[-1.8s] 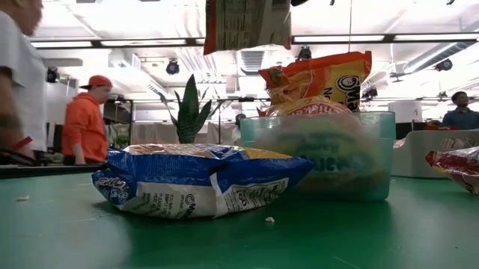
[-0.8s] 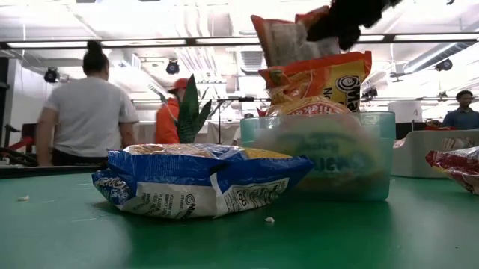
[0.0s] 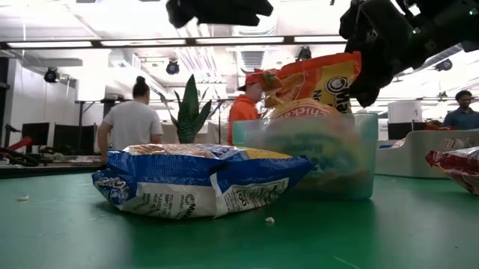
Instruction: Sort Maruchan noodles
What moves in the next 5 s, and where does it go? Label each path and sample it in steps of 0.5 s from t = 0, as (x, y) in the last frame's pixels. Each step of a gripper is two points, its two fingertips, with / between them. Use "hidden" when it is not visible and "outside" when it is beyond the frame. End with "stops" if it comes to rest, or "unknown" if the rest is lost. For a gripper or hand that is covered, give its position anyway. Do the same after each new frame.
orange ramen packet: (311, 112) (318, 93) (317, 94) (315, 94) (313, 108) (313, 108) (313, 108) (323, 112) (329, 114) (331, 120) (335, 127)
robot's left gripper: (257, 19)/(267, 9) (257, 32)/(267, 23) (261, 51)/(272, 44) (261, 63)/(272, 57) (278, 71)/(289, 59) (277, 54)/(287, 41) (279, 68)/(288, 58) (281, 93)/(290, 84) (277, 55)/(284, 41) (272, 93)/(279, 83) (272, 58)/(278, 43)
robot's right gripper: (310, 93)/(311, 95) (309, 64)/(307, 78) (335, 65)/(332, 75) (367, 99)/(366, 100) (339, 121)/(339, 121) (348, 121)/(348, 121) (318, 80)/(318, 80) (321, 128)/(321, 128) (318, 55)/(318, 55) (311, 127)/(311, 127) (317, 76)/(317, 76)

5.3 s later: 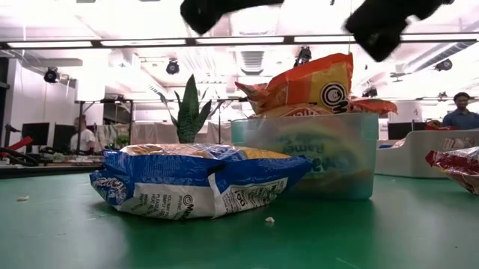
robot's right gripper: (346, 29)/(346, 29) outside outside outside outside outside outside outside outside outside outside

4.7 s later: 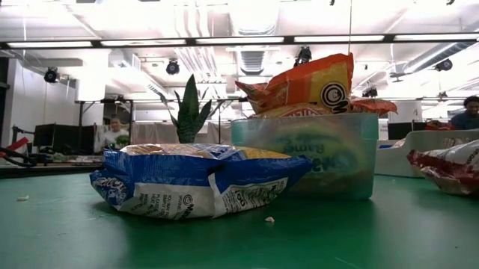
dark red ramen packet: (463, 169) (466, 166) (469, 159) (468, 129) (449, 58) (402, 30) (377, 30) (386, 71) (389, 101) (385, 113) (382, 125)
robot's left gripper: outside outside outside outside outside outside outside outside (282, 5)/(286, 7) stops
robot's right gripper: outside outside outside outside outside/(476, 31) outside (373, 25)/(374, 27) (387, 69)/(389, 70) (396, 92)/(399, 94) (399, 117)/(403, 119) (397, 116)/(408, 123)

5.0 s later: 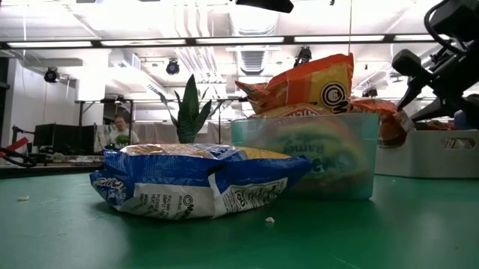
robot's left gripper: (283, 3)/(288, 6) (283, 3)/(288, 6) (283, 3)/(287, 6) (282, 5)/(287, 8) (276, 17)/(279, 21) (247, 29)/(248, 34) (221, 13)/(224, 13) (222, 12)/(225, 12) (223, 10)/(226, 10) (223, 7)/(228, 5) (190, 46)/(196, 32)
robot's right gripper: (397, 116)/(408, 123) (389, 93)/(402, 100) (367, 73)/(376, 77) (393, 88)/(392, 80) (385, 106)/(380, 98) (372, 118)/(370, 108) (378, 135)/(378, 126) (386, 109)/(387, 108) (403, 137)/(403, 137) (402, 117)/(411, 115) (385, 84)/(394, 85)

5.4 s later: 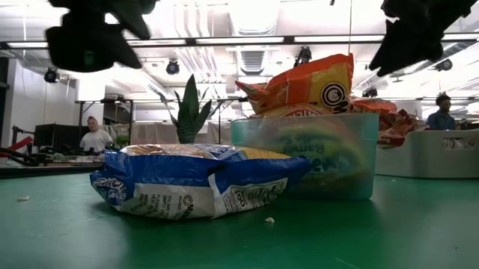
blue soy sauce ramen packet: (197, 181) (197, 181) (197, 181) (197, 181) (194, 179) (169, 171) (135, 174) (115, 177) (114, 177) (118, 175) (124, 173)
robot's left gripper: (138, 63)/(143, 39) (132, 80)/(132, 56) (139, 94)/(142, 78) (144, 94)/(147, 79) (150, 154)/(153, 160) (140, 172)/(142, 177) (131, 140)/(131, 140) (142, 110)/(142, 110) (67, 138)/(67, 138) (47, 161)/(47, 161) (88, 82)/(88, 82)
robot's right gripper: (373, 68)/(379, 73) (366, 54)/(371, 59) (366, 61)/(370, 64) (366, 62)/(369, 65) (366, 62)/(369, 65) (363, 64)/(367, 67) (330, 40)/(329, 50) outside/(269, 14) outside/(244, 8) (211, 17)/(214, 30) (197, 62)/(204, 78)

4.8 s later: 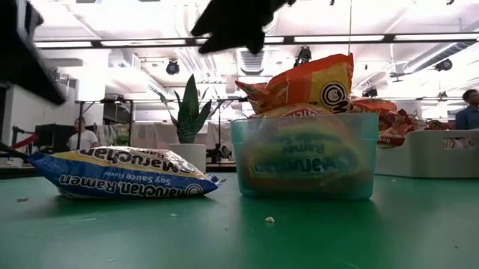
blue soy sauce ramen packet: (124, 173) (124, 173) (124, 173) (133, 175) (133, 175) (131, 174) (129, 173) (153, 171) (188, 169) (204, 168) (204, 168)
robot's left gripper: (59, 106)/(59, 106) (102, 49)/(102, 49) (89, 138)/(89, 138) (84, 185)/(84, 185) (85, 187)/(85, 187) (89, 184)/(89, 184) (94, 181)/(94, 181) (89, 95)/(89, 95) outside outside (181, 105)/(181, 105)
robot's right gripper: (196, 36)/(202, 50) (197, 78)/(204, 91) (186, 73)/(195, 87) (165, 117)/(177, 128) (170, 141)/(172, 147) (151, 158)/(155, 164) (148, 178)/(151, 181) (159, 128)/(159, 128) (210, 61)/(210, 61) (283, 57)/(283, 57) (293, 86)/(293, 86)

